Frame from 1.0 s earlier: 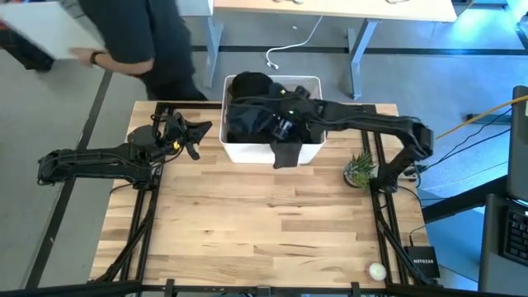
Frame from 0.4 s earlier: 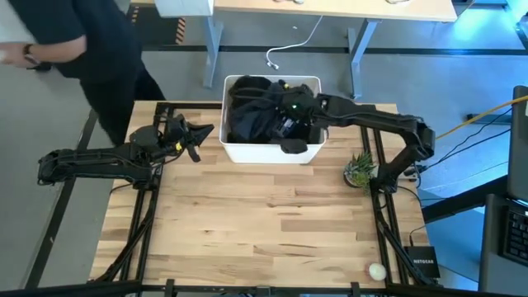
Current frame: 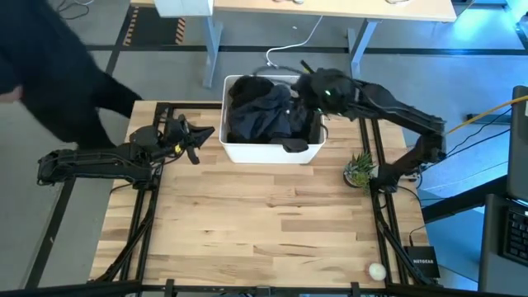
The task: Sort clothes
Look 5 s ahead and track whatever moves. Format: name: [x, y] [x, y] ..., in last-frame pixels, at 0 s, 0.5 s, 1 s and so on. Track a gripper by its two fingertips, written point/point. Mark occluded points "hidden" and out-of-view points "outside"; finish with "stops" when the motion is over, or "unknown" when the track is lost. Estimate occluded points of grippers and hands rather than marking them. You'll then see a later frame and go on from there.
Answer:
robot's left gripper: [214, 128]/[214, 129] [209, 137]/[209, 137] [210, 147]/[210, 147] [209, 152]/[209, 152] [206, 156]/[206, 156] stops
robot's right gripper: [282, 101]/[290, 88] [311, 132]/[317, 118] [326, 151]/[326, 148] [331, 155]/[331, 154] [328, 160]/[328, 160] [326, 165]/[326, 165] stops

